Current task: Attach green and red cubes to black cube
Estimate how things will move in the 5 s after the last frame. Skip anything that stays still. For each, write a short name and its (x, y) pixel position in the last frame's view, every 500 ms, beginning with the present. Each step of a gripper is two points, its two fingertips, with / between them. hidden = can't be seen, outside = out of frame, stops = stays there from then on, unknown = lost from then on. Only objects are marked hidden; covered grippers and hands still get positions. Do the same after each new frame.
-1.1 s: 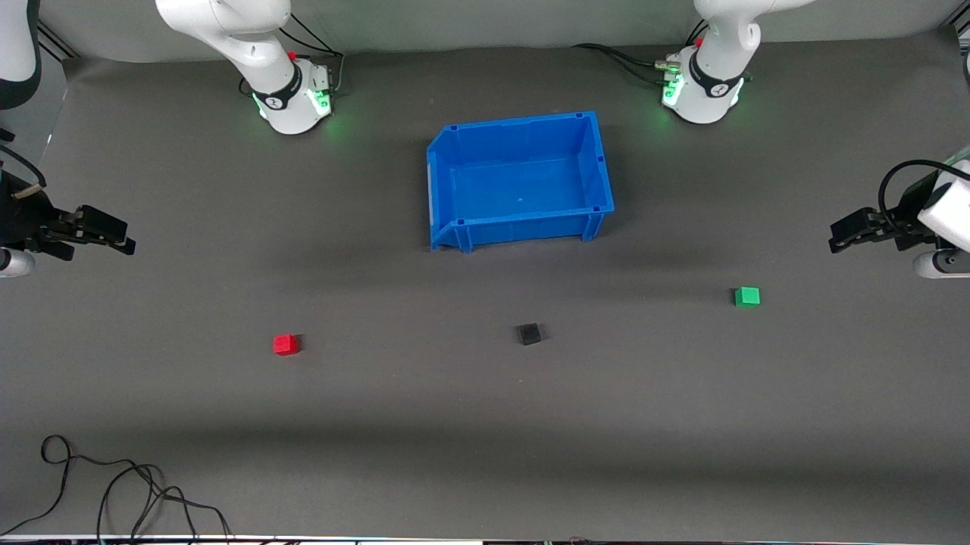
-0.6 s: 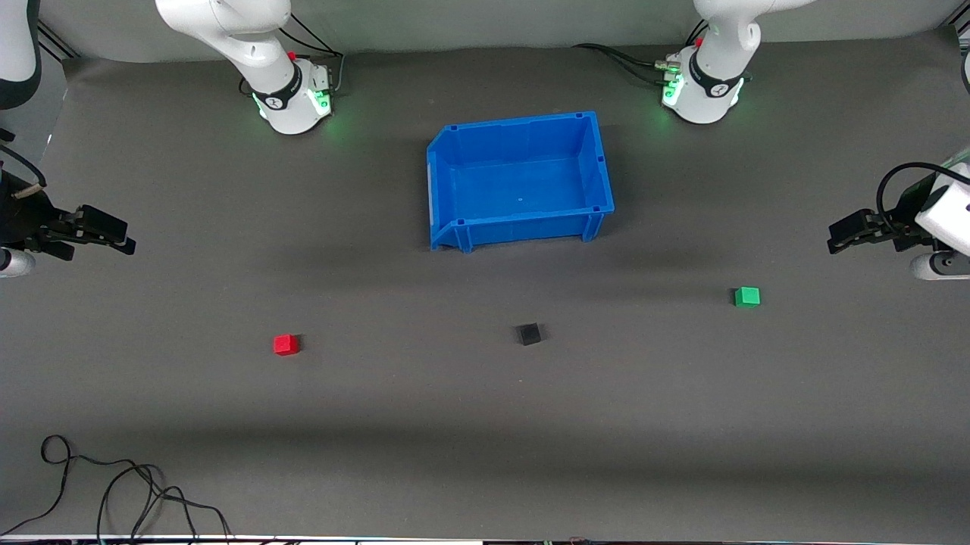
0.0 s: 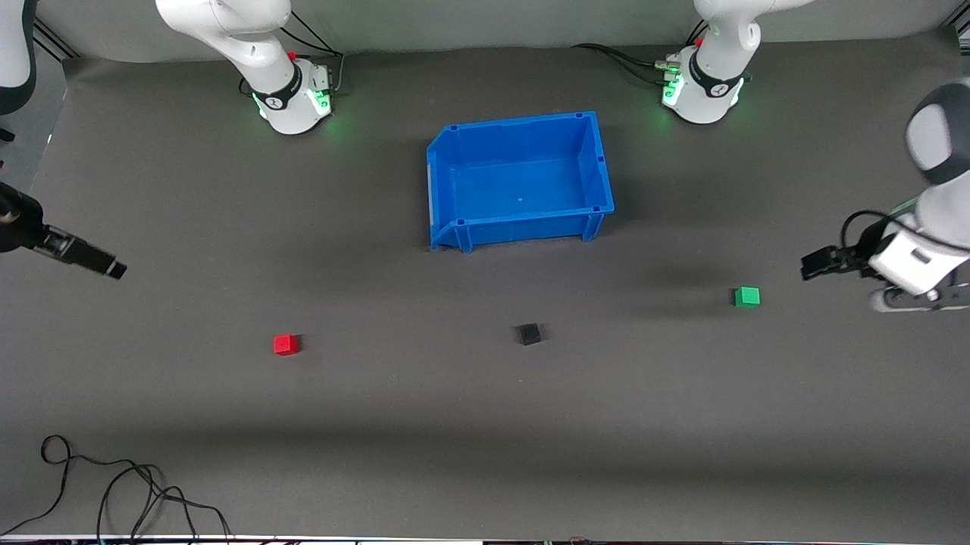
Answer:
red cube: (286, 345) (286, 345) (286, 345) (286, 345) (286, 345) (291, 347) (306, 353) (327, 358) (420, 343) (471, 334) (493, 339)
green cube: (747, 297) (747, 297) (747, 297) (747, 297) (747, 297) (740, 302) (714, 319) (685, 336) (604, 336) (560, 337) (550, 329)
robot's left gripper: (807, 274)/(861, 271) (761, 296)/(805, 293) (741, 299)/(779, 300) (737, 299)/(769, 300) (736, 303)/(764, 304) (741, 306)/(757, 306) (725, 336)/(738, 328) (686, 349)/(691, 332) (608, 347)/(606, 330) (563, 344)/(559, 328) (555, 338)/(551, 323)
robot's right gripper: (75, 254)/(121, 272) (132, 261)/(139, 311) (206, 288)/(209, 335) (257, 313)/(257, 354) (276, 324)/(274, 363) (288, 334)/(287, 358) (287, 339)/(286, 355) (330, 351)/(328, 369) (422, 336)/(425, 353) (473, 327)/(479, 342) (491, 333)/(496, 349)

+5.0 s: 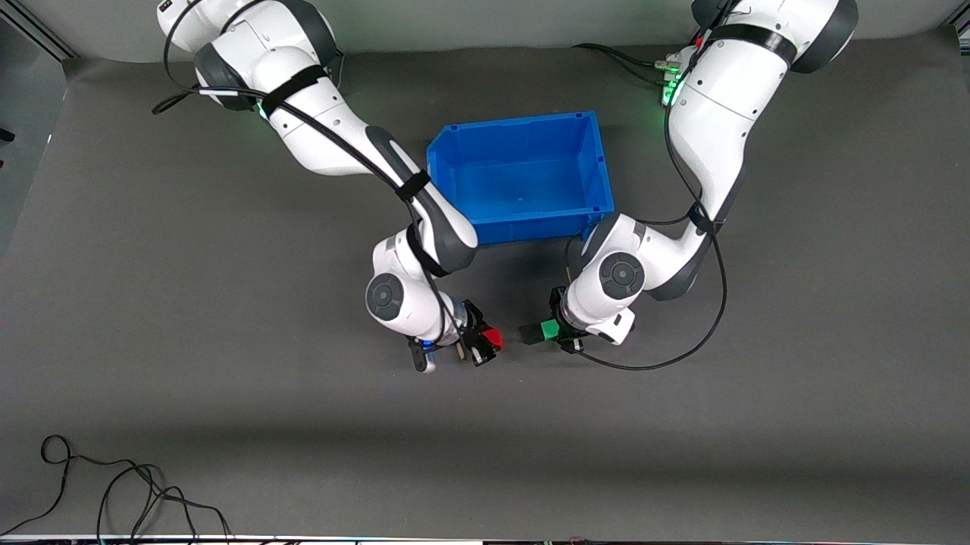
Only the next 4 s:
red cube: (493, 339) (510, 335) stops
robot's left gripper: (555, 338)/(551, 323) (549, 337)/(545, 322) (551, 344)/(544, 315) (592, 344)/(599, 302) (665, 334)/(689, 295) (741, 307)/(778, 277) (805, 268)/(857, 258) (822, 260)/(882, 258) (815, 255)/(876, 254)
robot's right gripper: (491, 333)/(496, 349) (510, 330)/(514, 345) (508, 326)/(516, 351) (446, 332)/(462, 370) (314, 317)/(340, 354) (187, 276)/(226, 305) (79, 256)/(127, 270) (76, 260)/(130, 262) (77, 261)/(132, 260)

